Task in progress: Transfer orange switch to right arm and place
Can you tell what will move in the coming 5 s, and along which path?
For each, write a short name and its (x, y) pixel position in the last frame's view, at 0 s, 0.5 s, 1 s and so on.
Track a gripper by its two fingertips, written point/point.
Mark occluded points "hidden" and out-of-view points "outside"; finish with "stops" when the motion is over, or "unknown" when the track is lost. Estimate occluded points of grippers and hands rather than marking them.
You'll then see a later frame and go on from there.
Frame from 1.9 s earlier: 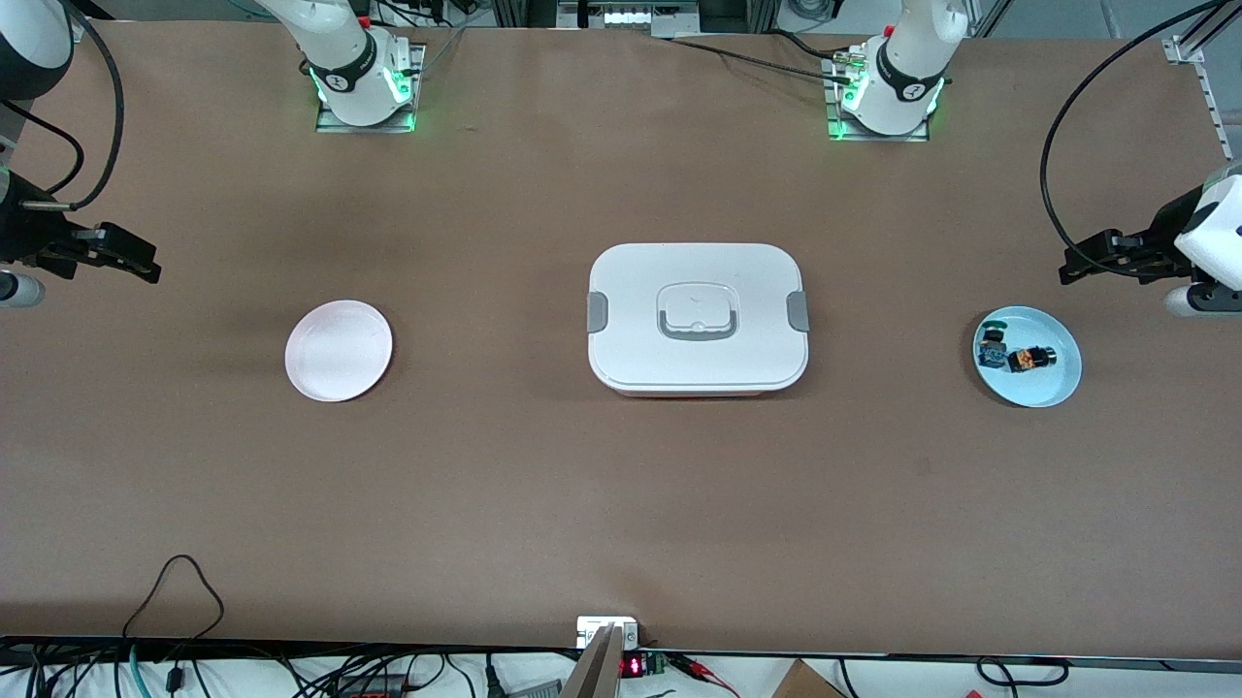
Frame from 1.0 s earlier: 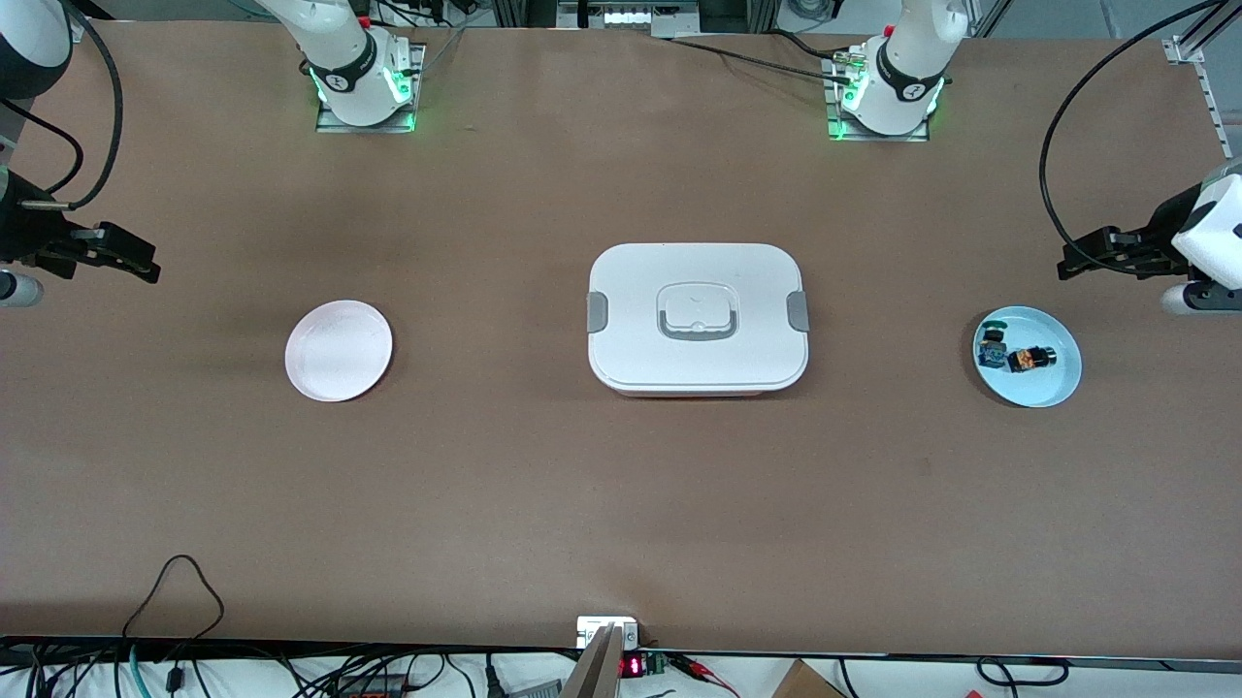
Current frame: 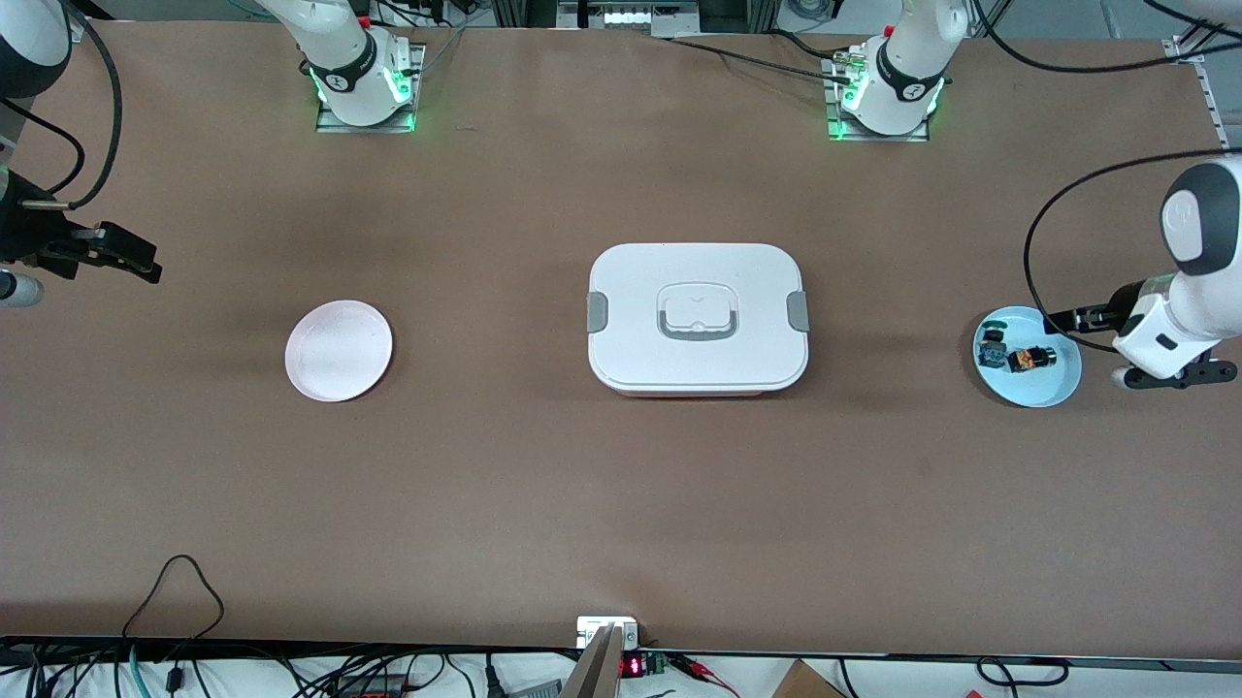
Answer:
orange and black switch: (1032, 359) (1032, 359) (1032, 359) (1032, 359) (1032, 359) (1032, 359) (1032, 359) (1033, 359) (1055, 357) (999, 330) (881, 298)
robot's left gripper: (1048, 328)/(1110, 322) (1027, 345)/(1080, 337) (1010, 357)/(1055, 346) (1013, 359)/(1059, 347) (1025, 358)/(1069, 345) (1019, 361)/(1062, 348) (1013, 365)/(1056, 352) (1016, 363)/(1049, 355) (1040, 360)/(1076, 356) (1000, 324)/(1034, 337) (881, 299)/(900, 324)

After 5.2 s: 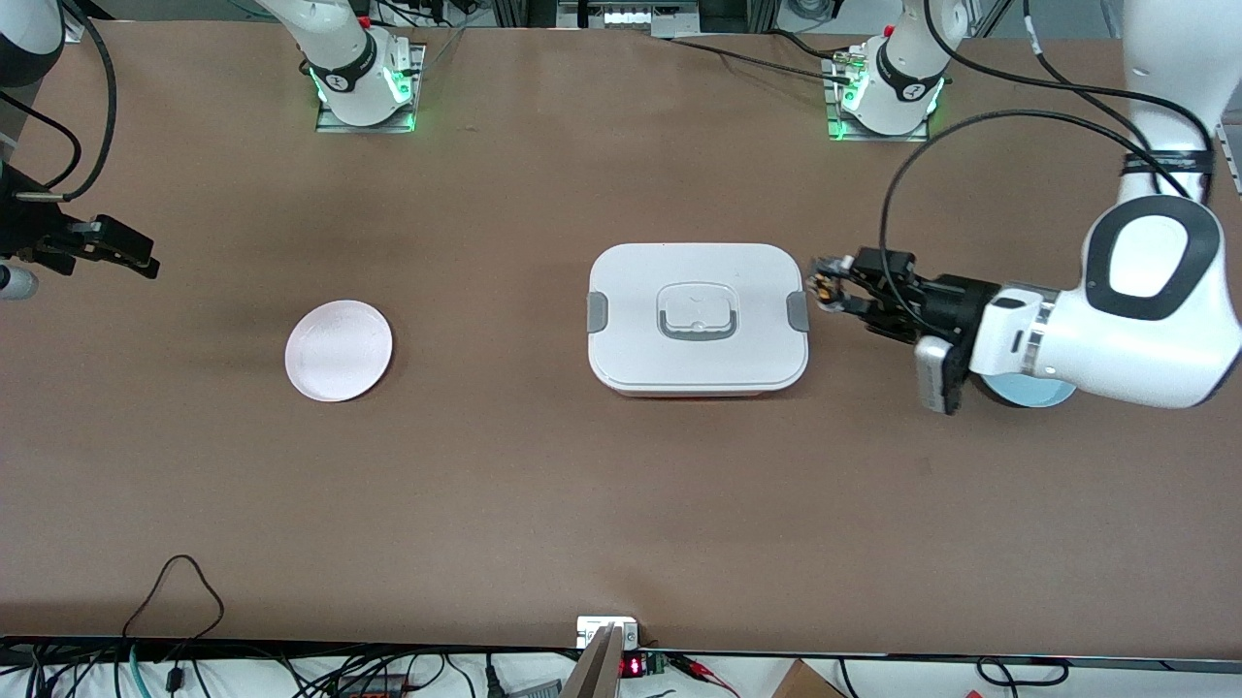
orange and black switch: (827, 285) (724, 274) (611, 275) (575, 271) (557, 263) stops
robot's left gripper: (822, 266)/(832, 298) (733, 247)/(733, 297) (593, 227)/(598, 287) (566, 242)/(572, 301) (552, 230)/(557, 287) stops
robot's right gripper: (77, 269)/(153, 272) (78, 269)/(154, 272) (93, 271)/(167, 273) (143, 268)/(206, 266) (254, 259)/(289, 247) (334, 262)/(334, 260) (431, 278)/(420, 291) (521, 263)/(519, 278) (547, 260)/(545, 278) (552, 254)/(551, 272) (551, 250)/(549, 267)

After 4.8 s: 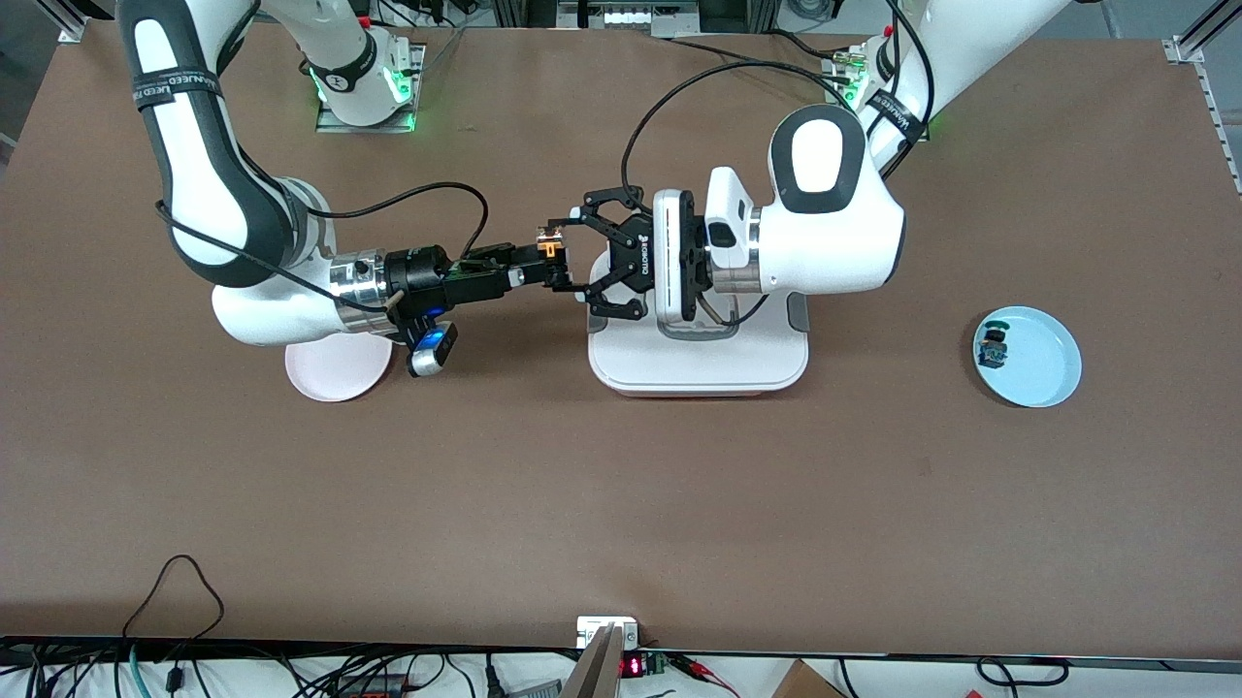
orange and black switch: (553, 260) (553, 260) (553, 260) (553, 259) (553, 258) (553, 257) (537, 266) (498, 281) (449, 286) (389, 293) (331, 312)
robot's left gripper: (550, 227)/(554, 284) (550, 227)/(554, 284) (550, 227)/(554, 285) (550, 226)/(554, 285) (555, 211)/(558, 288) (602, 198)/(595, 276) (658, 166)/(654, 239) (708, 159)/(735, 223) (800, 211)/(859, 250) (891, 259)/(967, 284) (975, 259)/(1057, 261)
robot's right gripper: (551, 251)/(550, 268) (554, 247)/(553, 262) (559, 247)/(558, 254) (559, 247)/(558, 254) (560, 247)/(559, 252) (560, 246)/(560, 251) (550, 256)/(548, 259) (506, 280)/(508, 278) (445, 284)/(456, 276) (382, 291)/(398, 277) (318, 316)/(334, 296)

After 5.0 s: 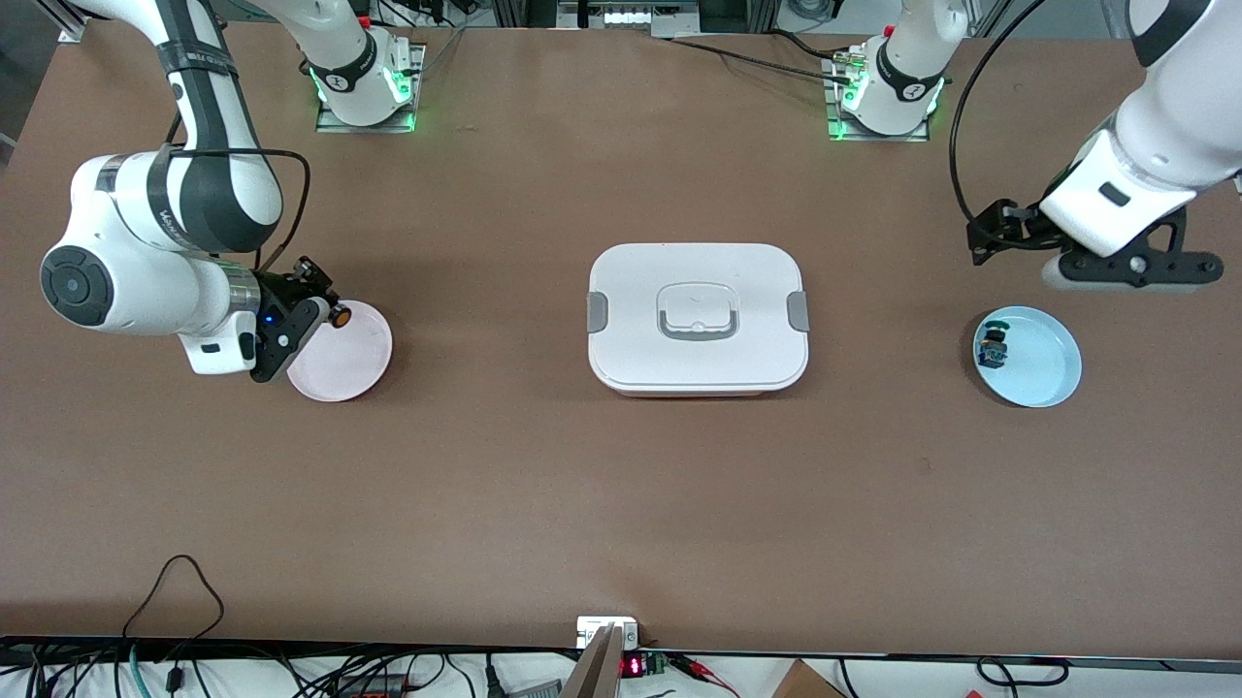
orange and black switch: (330, 312) (312, 333) (324, 343) (331, 339) stops
robot's right gripper: (317, 316)/(333, 296) (294, 345)/(306, 322) (312, 353)/(321, 331) (321, 352)/(329, 331) (328, 354)/(334, 333) (330, 357)/(337, 331) (309, 366)/(324, 317) (259, 377)/(279, 320) (225, 374)/(268, 320) (212, 340)/(274, 313) (172, 307)/(240, 301)

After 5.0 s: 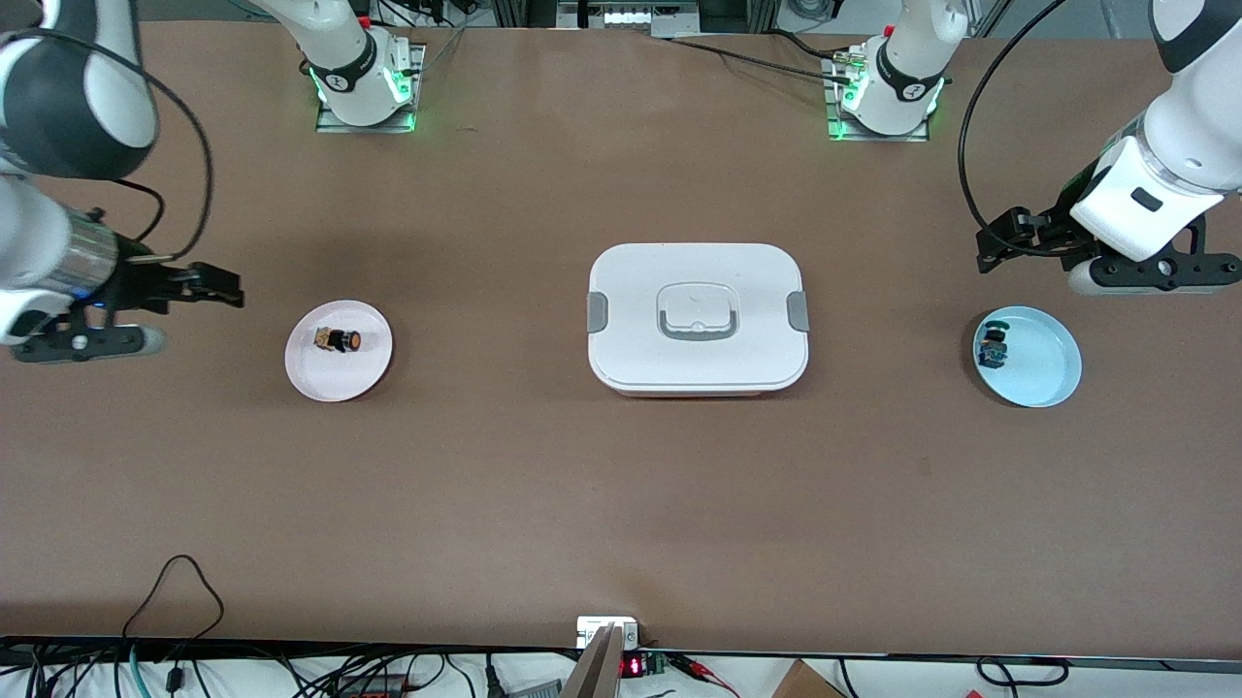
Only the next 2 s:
robot's right gripper: (170, 307)/(239, 301) (61, 297)/(131, 303) (62, 280)/(132, 285) (76, 272)/(146, 276) (69, 258)/(140, 260)

